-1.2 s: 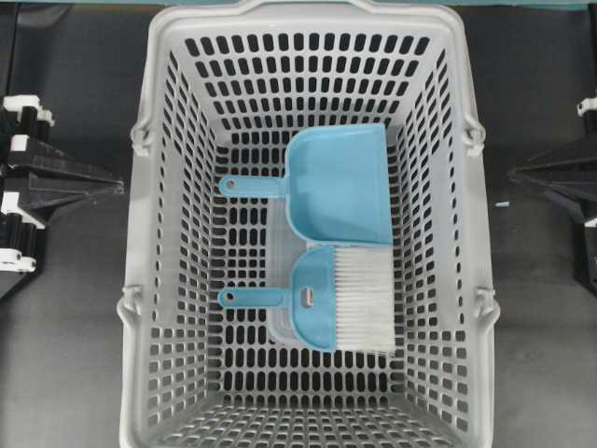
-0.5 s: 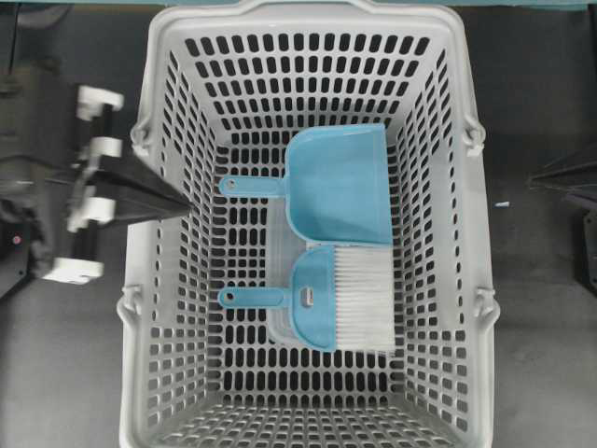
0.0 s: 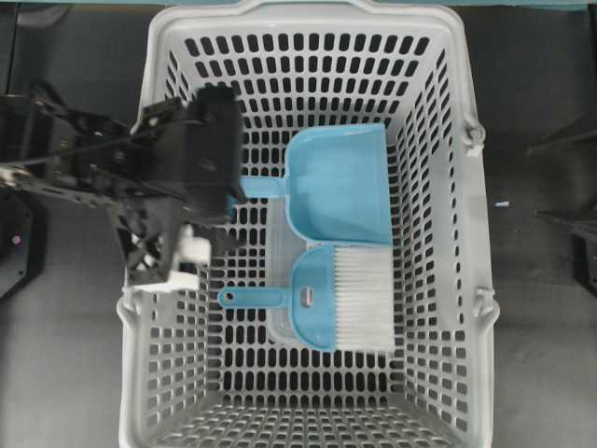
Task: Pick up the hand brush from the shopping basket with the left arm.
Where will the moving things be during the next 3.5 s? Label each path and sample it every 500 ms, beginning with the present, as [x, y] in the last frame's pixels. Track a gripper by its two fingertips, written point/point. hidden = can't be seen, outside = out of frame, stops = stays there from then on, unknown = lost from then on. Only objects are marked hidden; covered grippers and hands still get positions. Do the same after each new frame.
robot's left gripper: [248, 202]/[244, 249] [271, 239]/[264, 311] [265, 267]/[262, 335] [255, 269]/[251, 334] [256, 267]/[254, 330] [257, 268]/[255, 328] [255, 289]/[253, 308] [265, 290]/[264, 311]

